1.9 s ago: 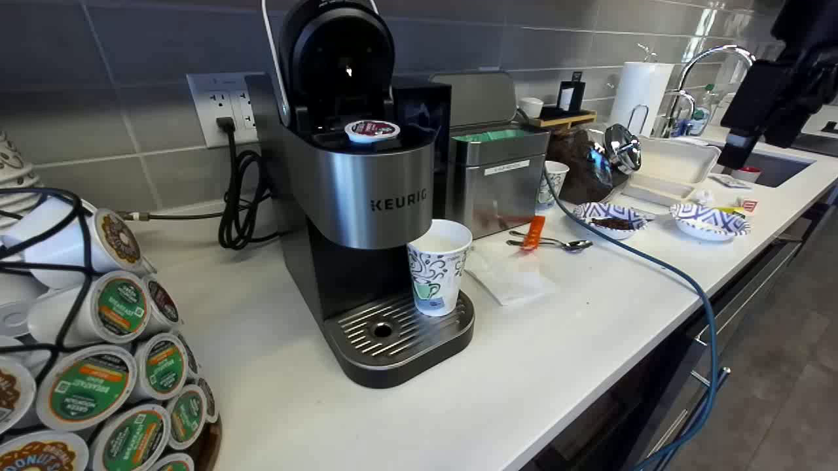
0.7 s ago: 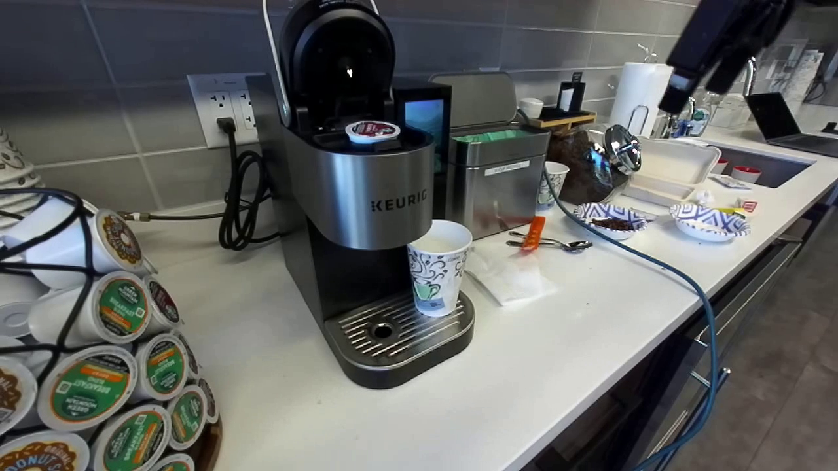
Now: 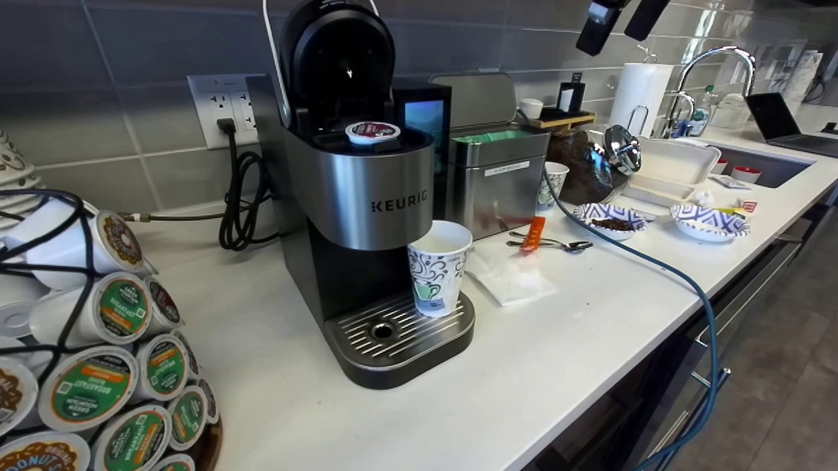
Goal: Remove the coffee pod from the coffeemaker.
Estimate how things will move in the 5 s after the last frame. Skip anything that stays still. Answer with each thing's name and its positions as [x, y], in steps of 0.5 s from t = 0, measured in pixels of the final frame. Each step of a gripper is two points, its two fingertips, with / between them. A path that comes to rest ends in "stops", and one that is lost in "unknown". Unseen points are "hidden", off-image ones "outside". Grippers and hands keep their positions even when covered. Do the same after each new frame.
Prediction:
white coffee pod with red lid: [372, 147] [372, 147] [372, 147] [372, 147] [372, 147] [372, 147] [372, 147] [372, 146] [374, 145] [372, 128] [401, 90]
gripper: [633, 33]/[589, 47] [529, 46]/[465, 35] [493, 57]/[421, 45] [446, 95]/[372, 98] [404, 99]/[325, 102] [398, 111]/[317, 117] [400, 116]/[318, 117] [401, 127]/[338, 130] [402, 131]/[350, 134] [394, 106]/[348, 109] [403, 56]/[348, 52]

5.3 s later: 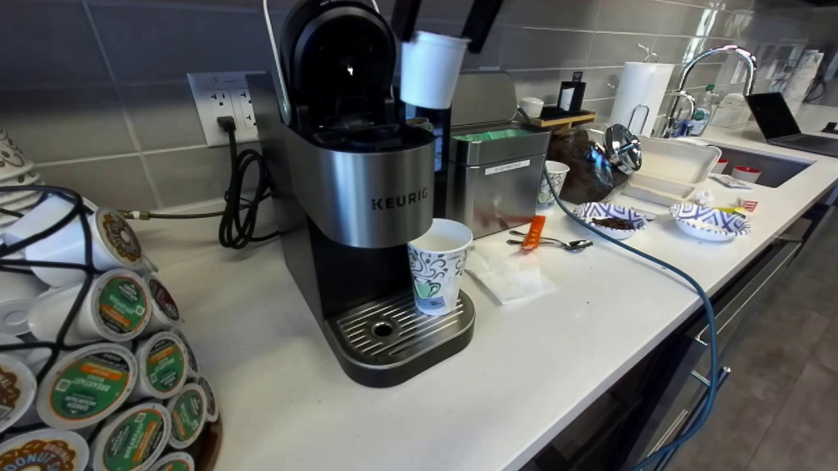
white coffee pod with red lid: [432, 69] [557, 137] [581, 154] [593, 165] [618, 206] [622, 222] [614, 238] [601, 260] [591, 268] [583, 270] [583, 270]
gripper: [465, 41]/[405, 31] [595, 116]/[538, 105] [616, 135]/[563, 121] [620, 154]/[578, 142] [647, 211]/[610, 200] [646, 209]/[608, 198] [636, 242]/[602, 233] [618, 258]/[587, 248] [611, 264]/[578, 253] [623, 254]/[568, 235] [702, 258]/[629, 250]

